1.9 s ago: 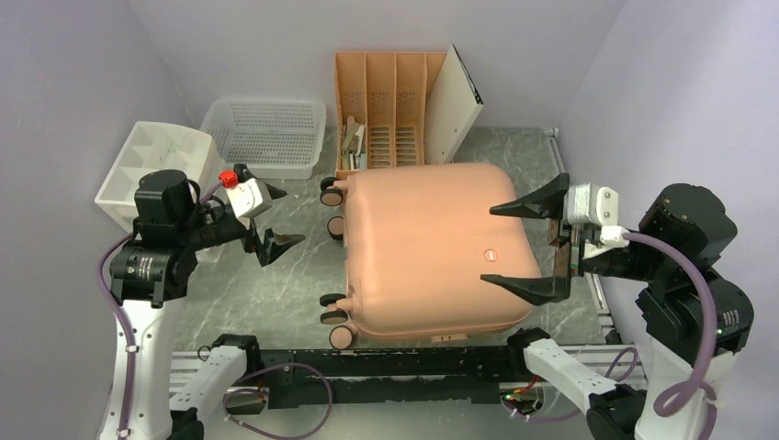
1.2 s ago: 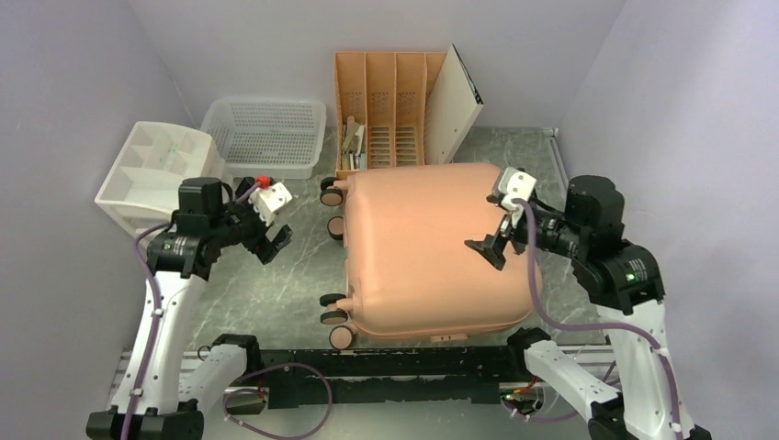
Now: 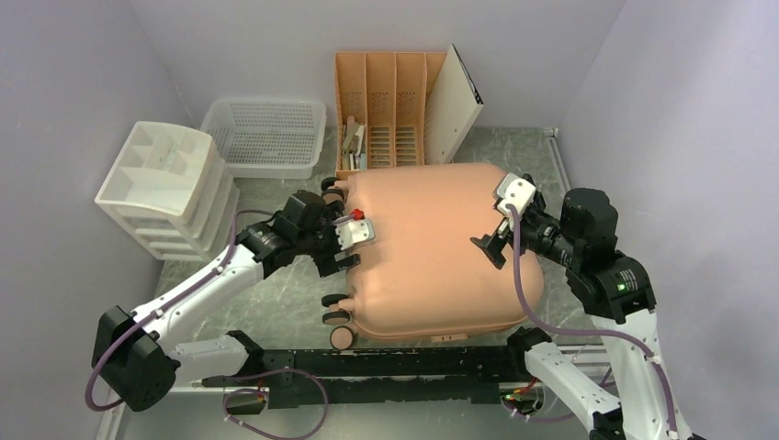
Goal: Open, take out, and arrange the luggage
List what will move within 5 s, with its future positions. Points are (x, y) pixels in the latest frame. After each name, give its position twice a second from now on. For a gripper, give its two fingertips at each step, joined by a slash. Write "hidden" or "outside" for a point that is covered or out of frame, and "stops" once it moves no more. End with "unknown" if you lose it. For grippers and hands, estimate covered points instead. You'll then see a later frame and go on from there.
pink hard-shell suitcase: (436, 252) (460, 250) (467, 250) (474, 250) stops
robot's left gripper: (338, 228)/(347, 263) (369, 230)/(372, 266) (390, 229)/(393, 264) (352, 184)/(364, 218) (320, 162)/(344, 181) (308, 152)/(333, 169) (300, 158)/(313, 167) (305, 151)/(328, 168) (317, 138)/(340, 158) (349, 140)/(371, 161) (316, 117)/(344, 137)
robot's right gripper: (470, 237)/(496, 199) (473, 225)/(503, 192) (481, 207)/(516, 181) (474, 218)/(507, 191) (468, 226)/(499, 199) (467, 228)/(498, 200) (467, 228)/(497, 200) (466, 228)/(496, 200) (467, 225)/(497, 197) (467, 176)/(503, 151) (439, 110)/(473, 101)

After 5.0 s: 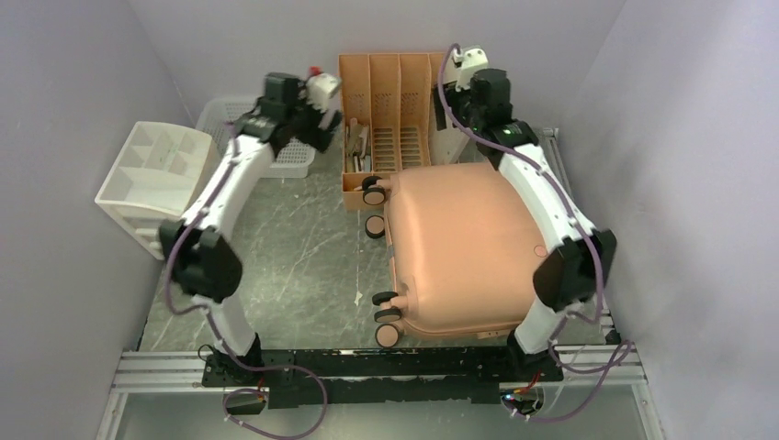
orange file organizer: (397, 128) (394, 126) (394, 126) (394, 126) (394, 126) (394, 126) (396, 126) (411, 127) (466, 128) stops
white flat binder: (458, 108) (456, 107) (456, 107) (456, 107) (456, 107) (456, 107) (458, 107) (472, 107) (532, 107) stops
robot's left gripper: (305, 121)/(334, 140) (291, 203)/(312, 225) (295, 211)/(316, 234) (316, 152)/(340, 163) (349, 162)/(375, 166) (336, 144)/(364, 148) (344, 158)/(370, 162) (361, 158)/(385, 160) (418, 161)/(439, 167) (361, 116)/(382, 123) (384, 144)/(391, 176)
robot's right gripper: (436, 110)/(470, 101) (418, 91)/(446, 87) (414, 86)/(440, 83) (413, 145)/(444, 134) (451, 185)/(483, 154) (455, 200)/(485, 170) (458, 198)/(488, 168) (472, 176)/(509, 153) (492, 167)/(532, 150) (501, 171)/(542, 155) (499, 180)/(540, 162)

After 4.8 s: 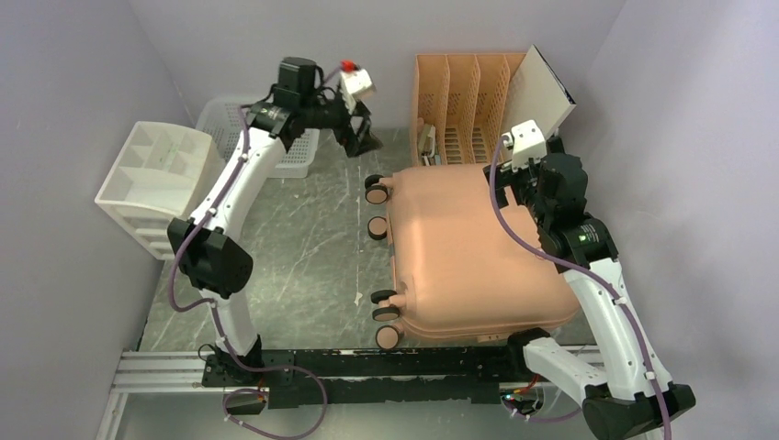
pink hard-shell suitcase: (478, 253) (477, 253) (475, 253) (474, 253) (456, 253) (438, 253) (425, 253) (414, 254) (400, 254) (383, 255) (383, 255)
robot's left gripper: (371, 116)/(383, 146) (383, 169)/(388, 200) (387, 183)/(389, 199) (377, 182)/(379, 198) (361, 182)/(364, 198) (339, 185)/(343, 200) (331, 186)/(336, 202) (305, 174)/(320, 200) (290, 151)/(312, 179) (281, 148)/(309, 171) (289, 147)/(314, 173)
robot's right gripper: (500, 177)/(542, 160) (497, 186)/(539, 166) (511, 180)/(554, 164) (567, 176)/(611, 172) (569, 221)/(609, 214) (539, 236)/(574, 222) (526, 238)/(559, 222) (516, 241)/(546, 222) (492, 237)/(519, 212) (482, 238)/(510, 213) (495, 154)/(529, 141)

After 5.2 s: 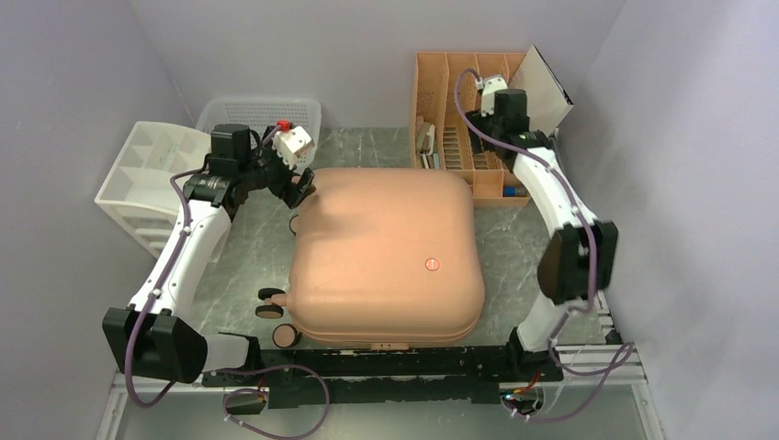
orange file organizer: (471, 128) (471, 128) (481, 127) (492, 127) (510, 126) (519, 126) (520, 127) (524, 128) stops
white flat binder: (536, 107) (536, 107) (546, 106) (557, 105) (577, 105) (588, 105) (589, 105) (592, 106) stops
robot's left gripper: (293, 160)/(315, 188) (294, 168)/(315, 197) (295, 167)/(316, 196) (295, 166)/(317, 195) (297, 164)/(318, 193) (297, 164)/(318, 192) (297, 164)/(319, 192) (297, 164)/(319, 192) (296, 163)/(318, 190) (272, 154)/(299, 182) (247, 148)/(278, 171)
robot's right gripper: (478, 140)/(503, 133) (462, 163)/(473, 161) (473, 160)/(473, 160) (489, 160)/(489, 160) (513, 161)/(514, 161) (522, 161)/(522, 161) (526, 163)/(527, 163) (529, 163)/(530, 163) (529, 161)/(556, 162) (550, 134)/(587, 134) (494, 172)/(529, 157)

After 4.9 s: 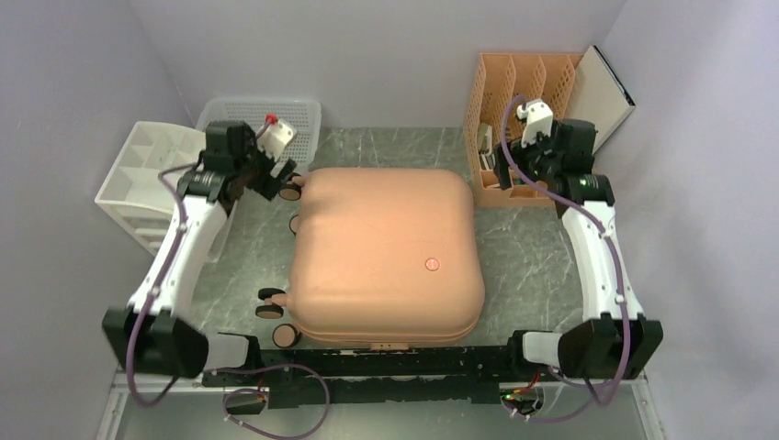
white mesh basket: (259, 136) (259, 136) (259, 136) (259, 134) (259, 131) (269, 139) (271, 140) (271, 141) (271, 141) (276, 141) (312, 142)
robot's left gripper: (247, 156)/(278, 180) (260, 115)/(281, 142) (254, 147)/(269, 173) (258, 161)/(267, 176) (247, 132)/(270, 157) (209, 117)/(244, 140) (207, 135)/(241, 160) (193, 163)/(230, 186) (249, 113)/(281, 127) (302, 137)/(327, 150) (348, 149)/(369, 163)
robot's right gripper: (496, 169)/(532, 154) (492, 182)/(527, 167) (493, 183)/(529, 169) (494, 184)/(530, 172) (496, 184)/(532, 172) (494, 185)/(529, 172) (492, 186)/(527, 173) (481, 187)/(514, 173) (474, 191)/(507, 176) (483, 191)/(517, 178) (488, 190)/(523, 179)

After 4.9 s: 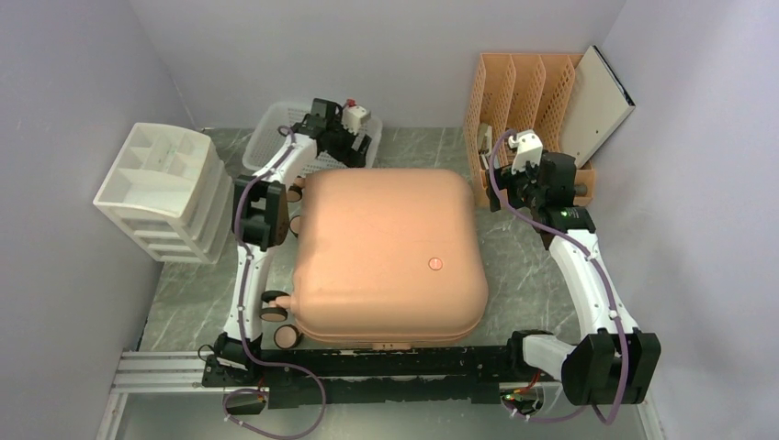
white plastic drawer unit: (166, 192) (166, 192) (166, 192) (166, 192) (166, 192) (166, 192) (166, 186) (169, 169) (172, 156) stops
robot's left gripper: (346, 150)/(366, 165) (269, 63)/(301, 75) (142, 116)/(199, 139) (122, 218)/(166, 237) (131, 213)/(167, 232) (123, 207)/(158, 225) (103, 213)/(140, 229) (113, 191)/(150, 207) (115, 173)/(152, 188) (127, 163)/(161, 179) (125, 172)/(160, 188)

